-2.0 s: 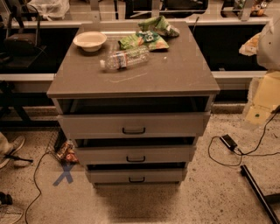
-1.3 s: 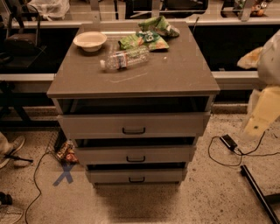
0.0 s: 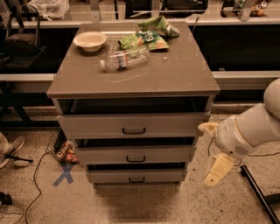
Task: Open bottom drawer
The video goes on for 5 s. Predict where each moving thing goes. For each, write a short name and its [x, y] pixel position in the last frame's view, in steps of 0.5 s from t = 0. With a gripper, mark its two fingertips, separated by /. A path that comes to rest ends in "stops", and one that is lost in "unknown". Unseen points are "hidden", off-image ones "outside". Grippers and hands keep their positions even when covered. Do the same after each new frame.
robot gripper: [199, 127]/[208, 185] [183, 148]/[192, 202] [175, 160]/[182, 210] [167, 164]/[171, 211] [160, 168]/[161, 212] [161, 168]/[161, 212] [159, 171]/[158, 214] [161, 175]/[158, 214] [160, 174]/[156, 210] [156, 169]/[152, 204] [155, 166]/[152, 201]

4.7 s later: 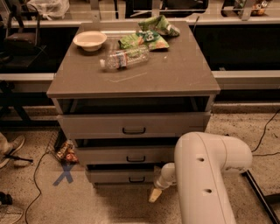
robot gripper: [155, 167]/[151, 202] [156, 166]/[153, 200] [156, 165]/[154, 199] [160, 166]/[160, 197] [161, 166]/[161, 194] [162, 167]/[161, 190] [162, 167]/[161, 186] [162, 167]/[160, 183] [162, 167]/[160, 185] [162, 167]/[161, 190] [162, 168]/[164, 203]

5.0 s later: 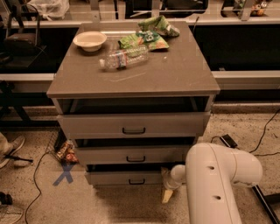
grey drawer with black handle: [136, 175] [136, 175] [136, 176] [136, 178] [136, 181] [136, 182] [136, 183] [136, 183] [136, 183] [136, 183] [136, 186]
robot gripper: [162, 168]/[164, 203] [157, 165]/[162, 200] [155, 167]/[159, 194] [154, 172]/[156, 187] [156, 178]/[157, 191] [156, 180]/[157, 193] [156, 181]/[157, 194] [156, 179]/[159, 197] [157, 173]/[163, 207] [159, 176]/[164, 210] [161, 185]/[163, 207]

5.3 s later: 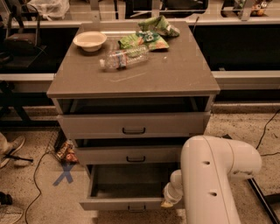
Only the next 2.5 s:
grey drawer with black handle: [136, 189] [136, 192] [136, 194] stops
robot gripper: [163, 191]/[162, 206] [163, 197]/[163, 212] [163, 202]/[162, 217] [163, 205]/[162, 220] [165, 201]/[164, 222] [166, 197]/[167, 222]

